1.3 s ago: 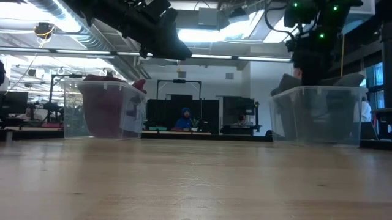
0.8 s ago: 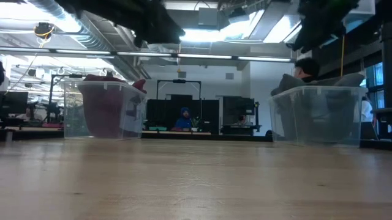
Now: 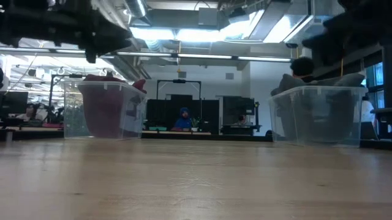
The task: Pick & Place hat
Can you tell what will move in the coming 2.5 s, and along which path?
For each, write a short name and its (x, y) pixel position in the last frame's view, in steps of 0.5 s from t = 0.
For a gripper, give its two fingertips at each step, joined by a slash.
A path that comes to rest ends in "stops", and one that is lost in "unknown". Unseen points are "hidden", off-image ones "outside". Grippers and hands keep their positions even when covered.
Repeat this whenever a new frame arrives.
robot's left gripper: (133, 42)/(134, 35) (118, 50)/(119, 44) (107, 46)/(107, 40) (107, 48)/(106, 41) (107, 52)/(106, 45) (107, 56)/(106, 50)
robot's right gripper: (323, 21)/(303, 40) (328, 46)/(308, 62) (335, 41)/(314, 56) (342, 32)/(319, 48) (341, 34)/(318, 49) (322, 44)/(310, 55)

